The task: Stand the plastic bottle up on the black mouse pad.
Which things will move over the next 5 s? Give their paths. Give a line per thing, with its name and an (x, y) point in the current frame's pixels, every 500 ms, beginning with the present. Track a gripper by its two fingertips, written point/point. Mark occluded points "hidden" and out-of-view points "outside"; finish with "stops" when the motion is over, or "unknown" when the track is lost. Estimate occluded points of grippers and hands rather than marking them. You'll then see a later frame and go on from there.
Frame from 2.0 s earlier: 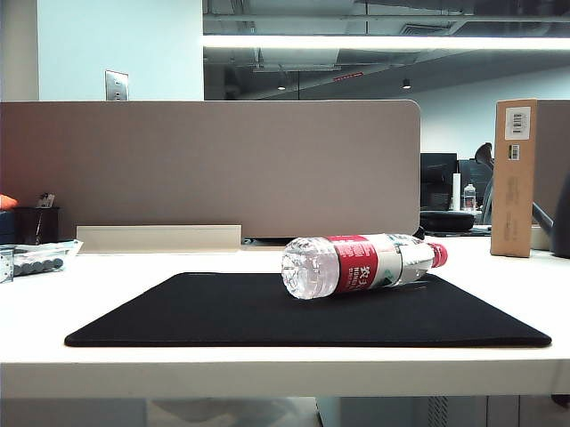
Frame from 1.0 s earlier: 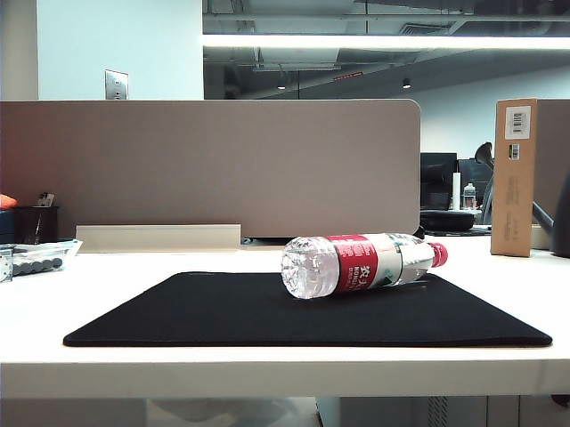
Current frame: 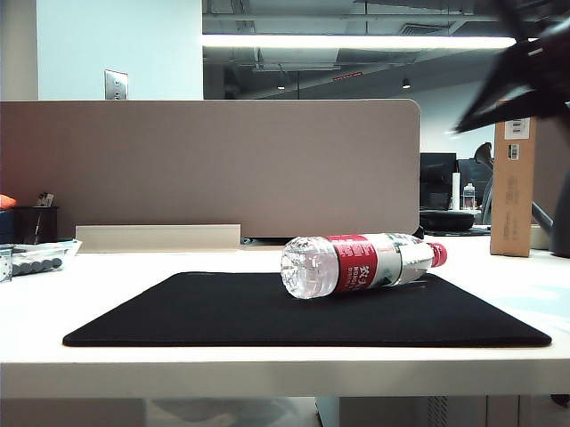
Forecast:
clear plastic water bottle with red label and cap: (359, 264) (359, 264) (359, 264) (354, 263) (340, 262) (342, 262) (343, 257) (314, 233) (281, 163) (269, 168) (269, 181)
robot's left gripper: outside outside outside (6, 150)/(6, 150) stops
robot's right gripper: (454, 129)/(456, 133) (395, 187)/(422, 208) (386, 220)/(419, 238) (380, 225)/(415, 246) (358, 248)/(386, 269) (363, 251)/(396, 271) (366, 266)/(389, 280) (317, 216)/(338, 231) (266, 123)/(290, 133) (242, 112)/(268, 120) (249, 149)/(275, 149)

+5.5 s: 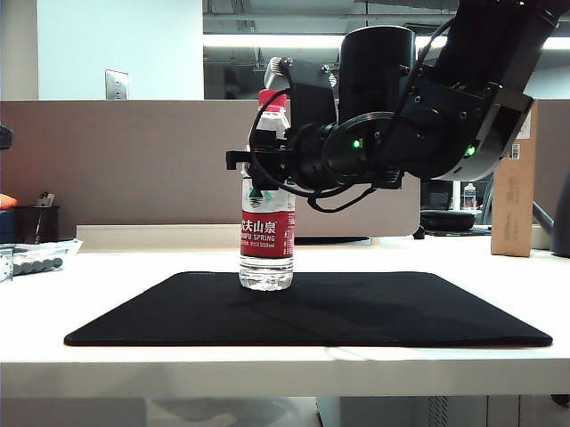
robot's left gripper: (5, 149)/(5, 149) (5, 149)/(5, 149) (5, 149)/(5, 149) outside outside outside outside outside stops
robot's right gripper: (247, 163)/(274, 164) (243, 163)/(279, 164) (235, 99)/(296, 109) outside outside outside outside outside outside outside outside

